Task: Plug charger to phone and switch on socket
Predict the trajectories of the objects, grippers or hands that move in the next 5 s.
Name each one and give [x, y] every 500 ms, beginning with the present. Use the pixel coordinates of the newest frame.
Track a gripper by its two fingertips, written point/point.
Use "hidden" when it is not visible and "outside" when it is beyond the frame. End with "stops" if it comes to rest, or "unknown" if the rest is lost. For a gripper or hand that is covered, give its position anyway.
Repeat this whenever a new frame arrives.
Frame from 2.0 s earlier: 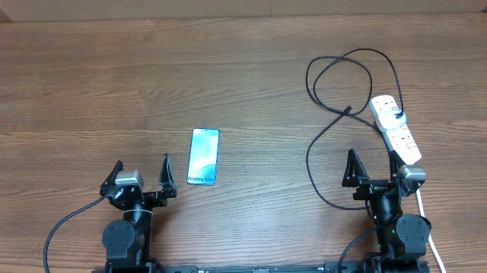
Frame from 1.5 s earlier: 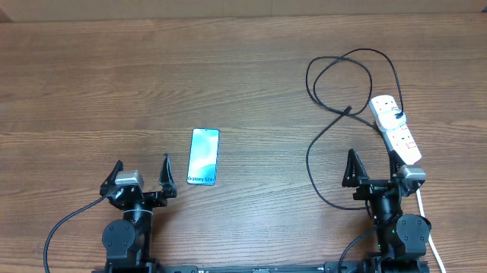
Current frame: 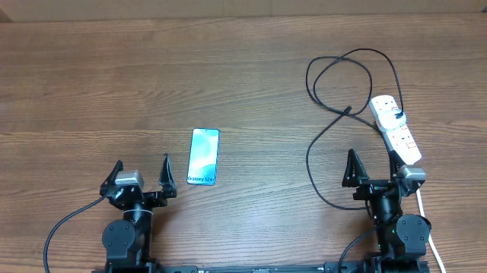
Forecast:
robot's left gripper: [121, 162]/[162, 159] [121, 162]/[162, 159] [116, 163]/[158, 158] [118, 162]/[160, 159] [129, 155]/[172, 159] [122, 120]/[168, 123] [155, 93]/[201, 93] [179, 116]/[219, 117] [182, 135]/[219, 134] [182, 150]/[216, 149] [181, 158]/[214, 158]

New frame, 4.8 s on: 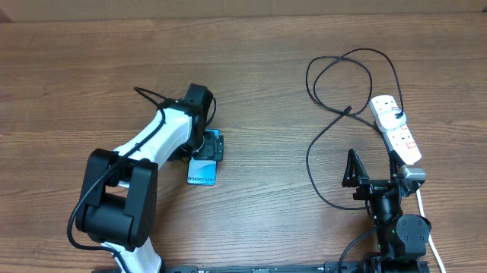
Galaxy smartphone with blue screen: [203, 156] [203, 156] [202, 156] [202, 156] [202, 156] [203, 157] [216, 161] [235, 162] [252, 158] [264, 144] [270, 132]
robot's left gripper: [181, 157]/[214, 156] [181, 158]/[214, 158] [186, 158]/[213, 157] [184, 155]/[217, 155] [188, 155]/[211, 155] [190, 155]/[211, 155] [204, 159]/[224, 159] [225, 164]/[242, 164] [245, 156]/[257, 156] [261, 143]/[268, 141] [266, 135]/[272, 127]

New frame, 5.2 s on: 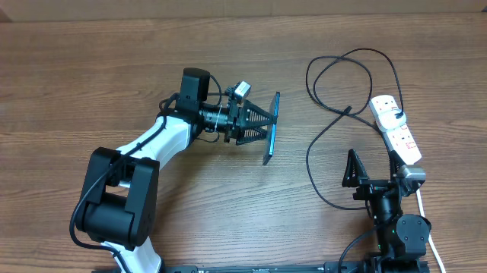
Galaxy smartphone with blue screen: [272, 128] [272, 128] [272, 127] [272, 127] [272, 124] [273, 123] [275, 115] [274, 111] [271, 108] [268, 104] [265, 103]
robot's left gripper: [268, 134]/[272, 123] [268, 135]/[273, 121] [268, 134]/[273, 120] [268, 135]/[273, 119] [269, 132]/[273, 117] [269, 130]/[274, 116] [271, 122]/[275, 111] [270, 116]/[273, 107] [265, 111]/[269, 101] [263, 110]/[266, 99] [262, 111]/[266, 98]
robot's right gripper: [353, 152]/[390, 152] [353, 152]/[390, 152] [353, 152]/[390, 152] [353, 152]/[390, 152] [353, 152]/[390, 152] [353, 152]/[390, 152] [353, 152]/[390, 152] [353, 151]/[386, 153] [339, 156]/[364, 155] [330, 163]/[360, 159] [312, 162]/[334, 148]

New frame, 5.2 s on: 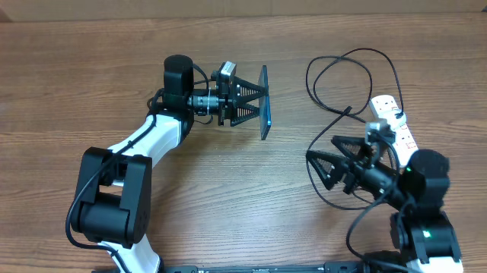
Galaxy smartphone with blue screen: [265, 102] [265, 102] [265, 102] [265, 103] [264, 102] [263, 101] [262, 100] [265, 104] [268, 110] [271, 131] [260, 135]
robot's left gripper: [261, 110]/[264, 97] [261, 110]/[264, 96] [261, 111]/[264, 97] [261, 112]/[264, 97] [261, 112]/[264, 97] [260, 112]/[264, 97] [260, 113]/[263, 95] [260, 100]/[264, 82] [252, 92]/[261, 75] [203, 77]/[226, 59] [129, 78]/[173, 65]
robot's right gripper: [307, 152]/[330, 137] [258, 156]/[288, 136] [247, 129]/[282, 116] [256, 118]/[276, 112] [255, 113]/[270, 108] [263, 106]/[267, 105] [266, 105]/[266, 105] [267, 103]/[267, 103] [272, 113]/[272, 113] [274, 132]/[274, 132] [272, 134]/[272, 134]

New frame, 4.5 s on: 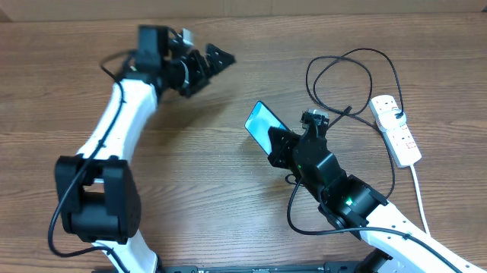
Galaxy smartphone with blue screen: [271, 131] [260, 135] [249, 137] [242, 137] [236, 135] [227, 141] [217, 146] [213, 147] [212, 148] [205, 155] [208, 149]
robot's left gripper: [203, 77]/[226, 59] [129, 78]/[173, 65] [90, 199]/[136, 179] [185, 160]/[198, 149] [209, 162]/[205, 144] [207, 149]/[201, 134] [214, 143]/[211, 135] [211, 139]/[209, 136] [211, 138]/[211, 138] [200, 147]/[200, 147] [203, 150]/[203, 150]
robot's right gripper: [274, 132]/[274, 132] [272, 134]/[272, 134] [255, 134]/[255, 134] [250, 137]/[250, 137] [244, 135]/[244, 135] [231, 134]/[231, 134] [219, 148]/[219, 148] [221, 145]/[221, 145] [220, 145]/[220, 146] [212, 147]/[234, 156] [277, 116]/[309, 126]

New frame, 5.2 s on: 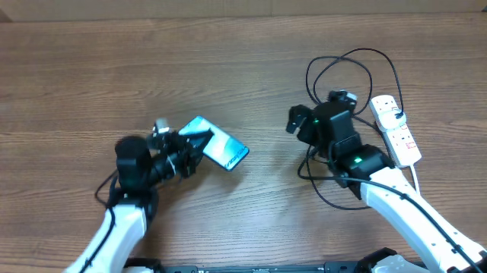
Galaxy smartphone with blue screen: [214, 143] [224, 132] [226, 131] [226, 132] [227, 132] [226, 132] [223, 128] [219, 122] [223, 113] [229, 104] [231, 102]
black charger cable: [349, 114] [349, 114] [349, 114] [349, 114] [349, 114] [350, 120] [349, 122] [349, 131] [345, 134] [340, 135] [339, 133]
robot's left gripper: [211, 135]/[211, 135] [224, 123]/[224, 123] [226, 123]/[226, 123] [226, 124]/[226, 124] [226, 124]/[226, 124] [226, 124]/[226, 124] [223, 118]/[223, 118] [220, 114]/[220, 114] [219, 91]/[219, 91] [232, 94]/[232, 94] [232, 92]/[232, 92]
robot's right gripper: [295, 113]/[326, 126] [311, 110]/[342, 127] [324, 112]/[348, 130] [328, 113]/[349, 128] [337, 120]/[345, 125] [335, 128]/[335, 128] [333, 116]/[333, 116] [317, 140]/[317, 140] [287, 176]/[287, 176] [262, 168]/[262, 168] [261, 158]/[261, 158]

